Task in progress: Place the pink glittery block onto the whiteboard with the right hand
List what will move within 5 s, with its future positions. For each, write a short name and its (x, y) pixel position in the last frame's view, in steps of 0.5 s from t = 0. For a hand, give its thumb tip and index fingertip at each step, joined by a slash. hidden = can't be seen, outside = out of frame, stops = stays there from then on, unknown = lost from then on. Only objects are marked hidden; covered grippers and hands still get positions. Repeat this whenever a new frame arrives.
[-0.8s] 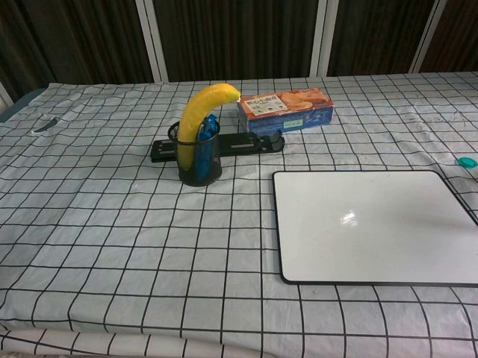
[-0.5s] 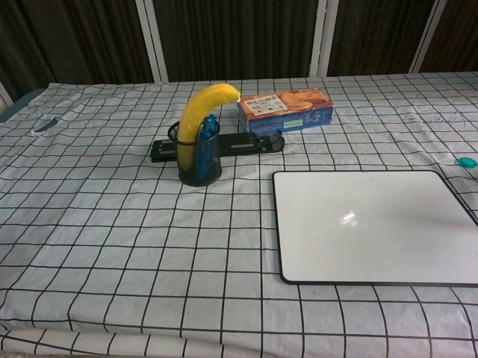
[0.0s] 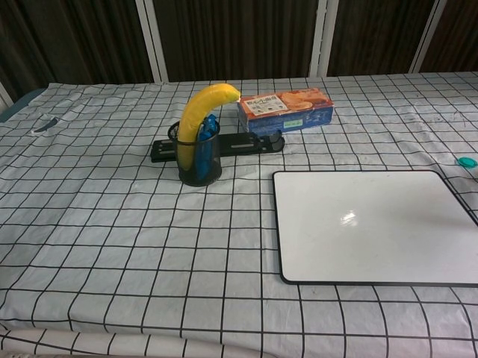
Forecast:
pink patterned packet: hidden hidden hidden (434, 189) (396, 208) stops
teal round magnet: (467, 163) (467, 163) (467, 163) (467, 163) hidden hidden (467, 163) (467, 163) (467, 164) (459, 156) (426, 164)
five-fingered robot hand: outside outside outside (442, 207)/(411, 175) (420, 220)/(379, 177) (449, 187)/(423, 155) (477, 160)/(466, 137) (474, 172)/(463, 153) (473, 172)/(465, 157) (463, 163)/(457, 150) (432, 172)/(423, 157)

